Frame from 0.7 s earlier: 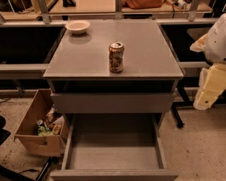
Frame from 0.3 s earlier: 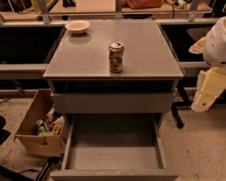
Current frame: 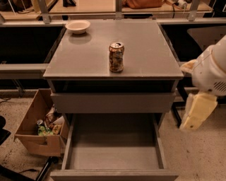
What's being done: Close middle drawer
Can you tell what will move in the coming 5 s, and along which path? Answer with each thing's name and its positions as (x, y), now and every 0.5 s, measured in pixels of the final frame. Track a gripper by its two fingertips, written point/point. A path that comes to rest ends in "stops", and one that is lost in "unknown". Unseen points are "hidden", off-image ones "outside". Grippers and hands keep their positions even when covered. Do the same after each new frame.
gray drawer: (114, 150) (114, 150) (114, 150) (114, 150) (114, 150) (114, 150) (114, 150) (114, 150) (114, 150) (114, 147) (114, 140)
robot gripper: (181, 68)/(184, 129) (173, 98)/(173, 160) (166, 129)/(165, 176) (158, 158)/(156, 180) (152, 172)/(149, 180) (147, 176)/(146, 180) (140, 179)/(140, 180) (133, 180)/(133, 180) (126, 180)/(126, 180) (123, 180)/(122, 180) (121, 179)/(121, 180)

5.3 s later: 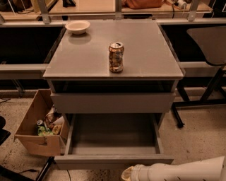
gray drawer: (114, 140) (114, 136) (114, 135) (114, 131) (114, 128) (114, 125) (114, 122) (114, 120) stops
robot gripper: (122, 175)/(122, 177) (126, 168)/(127, 170) (129, 163)/(129, 165) (133, 154)/(133, 157) (136, 147)/(136, 149) (138, 140)/(138, 142) (140, 133)/(141, 135) (141, 131)/(141, 134) (142, 129)/(140, 135) (142, 129)/(138, 140) (140, 133)/(140, 135)

